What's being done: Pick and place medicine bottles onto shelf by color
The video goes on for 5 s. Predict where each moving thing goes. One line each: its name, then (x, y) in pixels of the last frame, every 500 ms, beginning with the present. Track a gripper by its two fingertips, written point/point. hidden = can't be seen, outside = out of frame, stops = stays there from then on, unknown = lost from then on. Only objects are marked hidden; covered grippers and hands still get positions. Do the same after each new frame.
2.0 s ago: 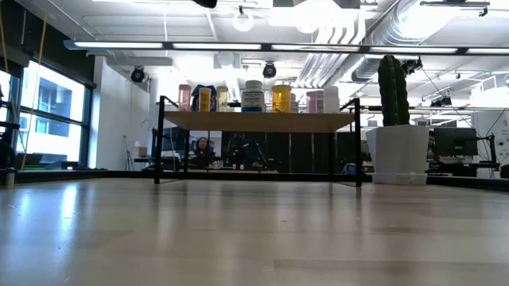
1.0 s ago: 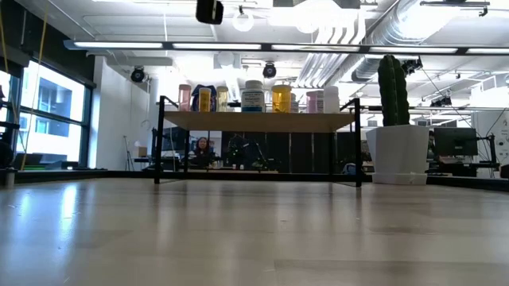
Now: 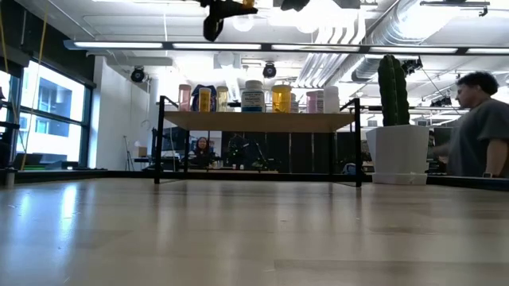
robot's right gripper: (283, 8)/outside outside outside outside outside outside outside outside outside outside outside

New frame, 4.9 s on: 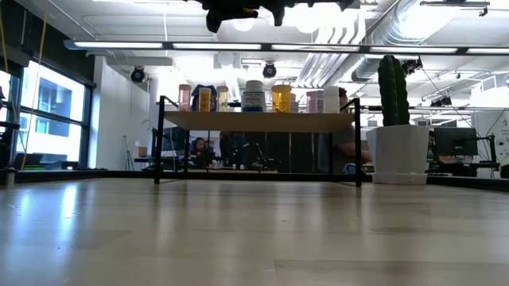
slim amber pill bottle: (249, 2) (249, 2) (251, 1) (261, 2) hidden hidden hidden (311, 37) (272, 48) (243, 69) (249, 83)
robot's left gripper: (257, 15)/(259, 8) (257, 15)/(259, 9) (249, 27)/(252, 15) (233, 18)/(237, 5) (228, 12)/outside (229, 11)/outside (229, 11)/outside (227, 13)/(232, 1) (219, 11)/outside (208, 8)/outside (207, 10)/outside
robot's right gripper: outside outside outside outside outside outside (328, 13)/(330, 19) (301, 28)/(304, 34) (261, 36)/(265, 41) (232, 60)/(237, 63) (238, 79)/(243, 80)

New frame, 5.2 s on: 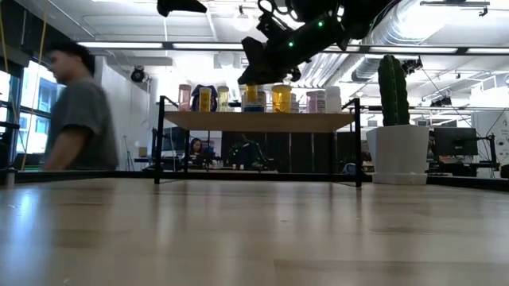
slim amber pill bottle: (251, 88) (252, 92) (255, 96) (250, 88) (245, 71) (243, 56) (241, 78) (238, 90) (242, 96) stops
robot's left gripper: (207, 10)/outside (207, 10)/outside (207, 11)/outside (207, 11)/outside (207, 10)/outside (206, 9)/outside outside stops
robot's right gripper: (240, 81)/(245, 83) (240, 87)/(245, 88) (244, 93)/(249, 94) (241, 87)/(247, 89) (236, 68)/(242, 70) (233, 48)/(239, 52) (232, 75)/(240, 77) (227, 83)/(234, 85) (231, 93)/(237, 94) stops

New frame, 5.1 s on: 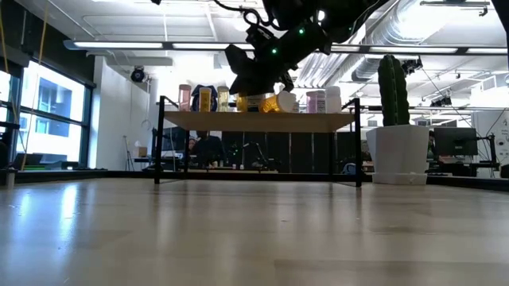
robot's right gripper: (231, 92)/(238, 94) (230, 89)/(240, 92) (227, 80)/(237, 84) (234, 53)/(244, 58) (258, 14)/(267, 22) outside outside/(318, 3) (310, 0)/(319, 17) (299, 35)/(311, 49) (280, 66)/(296, 72) (273, 88)/(291, 88)

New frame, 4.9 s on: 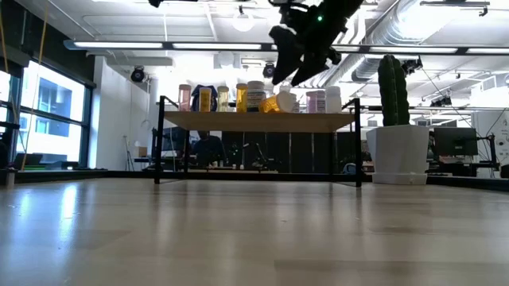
wide amber pill bottle with white cap: (278, 103) (277, 104) (275, 104) (275, 104) (274, 98) (272, 79) (264, 47) hidden hidden hidden hidden
robot's left gripper: outside outside outside outside outside (198, 0)/outside (190, 15)/(193, 3) (186, 16)/outside outside outside outside
robot's right gripper: (274, 83)/(291, 84) (271, 97)/(290, 96) (270, 105)/(289, 104) (273, 104)/(287, 103) (273, 99)/(286, 98) (275, 83)/(288, 83) (272, 50)/(282, 50) (253, 6)/(254, 7) outside outside outside

